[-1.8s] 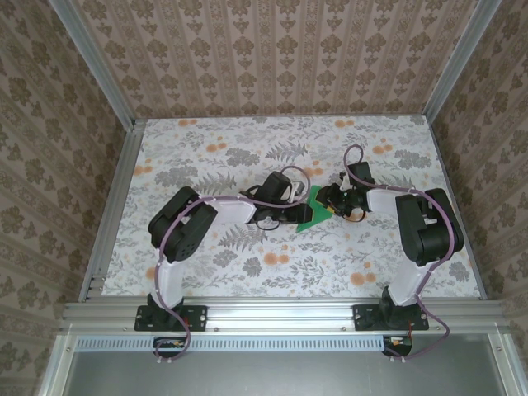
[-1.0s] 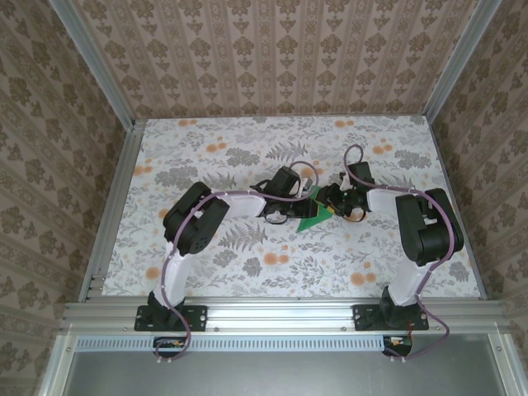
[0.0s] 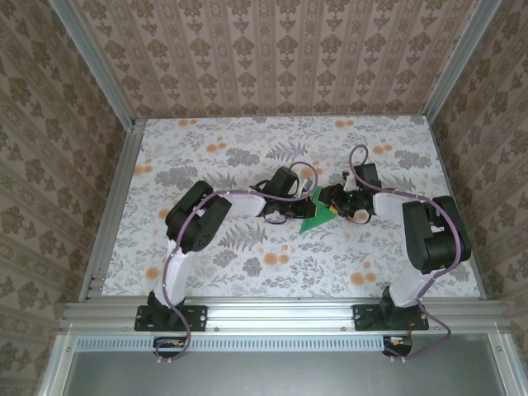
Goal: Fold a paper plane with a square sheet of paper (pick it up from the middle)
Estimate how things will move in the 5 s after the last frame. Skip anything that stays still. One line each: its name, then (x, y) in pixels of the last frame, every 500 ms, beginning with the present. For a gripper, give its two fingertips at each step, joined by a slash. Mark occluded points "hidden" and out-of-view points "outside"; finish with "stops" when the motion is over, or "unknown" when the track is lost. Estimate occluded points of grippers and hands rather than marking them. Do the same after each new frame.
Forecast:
robot's left gripper: (314, 214)/(315, 214) (314, 214)/(315, 214) (312, 212)/(319, 212) (304, 213)/(313, 213) (305, 218)/(311, 218) (306, 217)/(309, 217) (302, 212)/(309, 213) (312, 207)/(316, 207) (313, 209)/(315, 209) stops

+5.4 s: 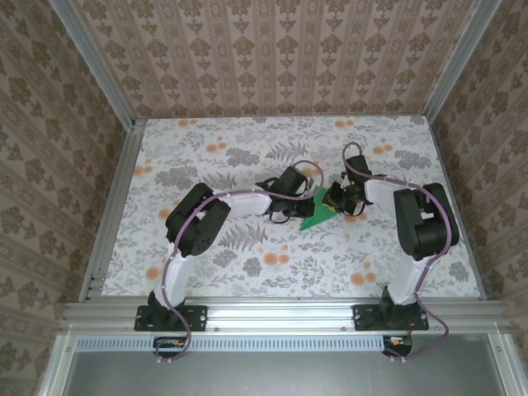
green paper: (319, 208) (311, 210) (306, 214) stops
robot's left gripper: (310, 211)/(311, 212) (300, 199)/(303, 199) (304, 210)/(307, 210) (305, 215)/(307, 215) (300, 215)/(302, 215) stops
robot's right gripper: (324, 204)/(327, 206) (315, 207)/(318, 209) (312, 209)/(315, 211) (311, 209)/(315, 211) (311, 208)/(315, 211) (311, 208)/(315, 211) (312, 209)/(316, 211) (311, 202)/(315, 205) (305, 207)/(306, 207) (305, 211)/(305, 211) (306, 215)/(307, 215)

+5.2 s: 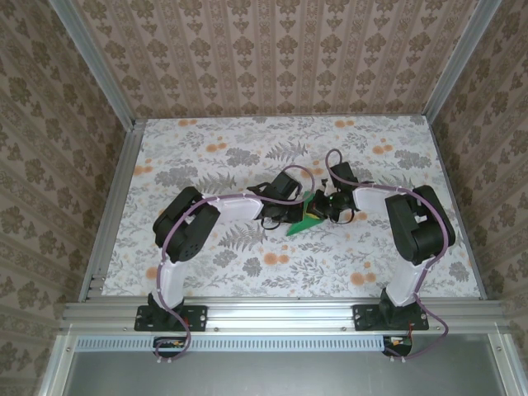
robot's right gripper: (306, 213)/(306, 213) (308, 212)/(308, 213) (312, 205)/(312, 205) (317, 201)/(317, 201) (322, 194)/(322, 194) (324, 193)/(324, 193) (320, 188)/(321, 189) (309, 209)/(310, 210) stops

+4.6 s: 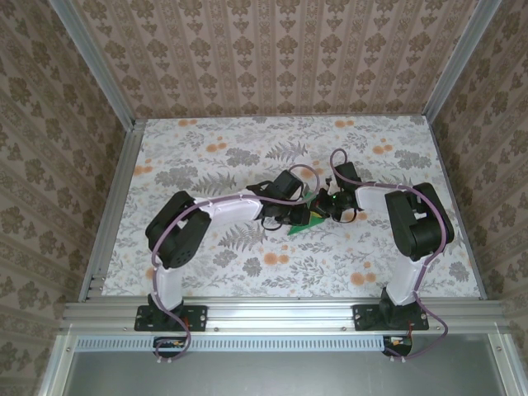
robot's left gripper: (303, 220)/(307, 221) (299, 226)/(301, 226) (297, 227)/(299, 228) (296, 228)/(297, 229) (295, 230)/(296, 230) (293, 232)/(294, 232) (291, 235)/(292, 235) (288, 237)/(289, 238) (283, 235)/(284, 235) (298, 215)/(300, 215) (294, 226)/(295, 226)

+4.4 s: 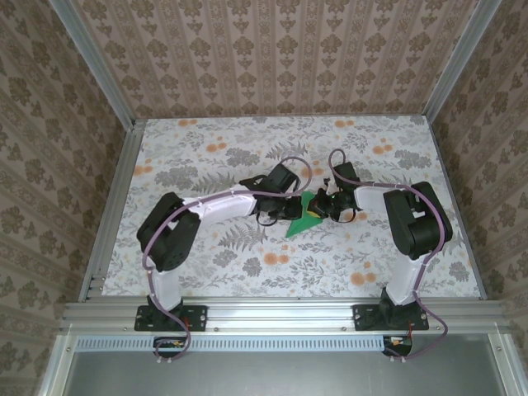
robot's left gripper: (297, 214)/(298, 214) (296, 222)/(297, 222) (293, 229)/(293, 229) (287, 238)/(288, 238) (287, 228)/(287, 228) (288, 232)/(288, 232) stops
robot's right gripper: (308, 212)/(308, 212) (308, 211)/(308, 212) (308, 211)/(308, 212) (308, 212)/(308, 212) (308, 211)/(308, 212) (308, 211)/(308, 211) (301, 208)/(302, 209) (294, 222)/(294, 222) stops

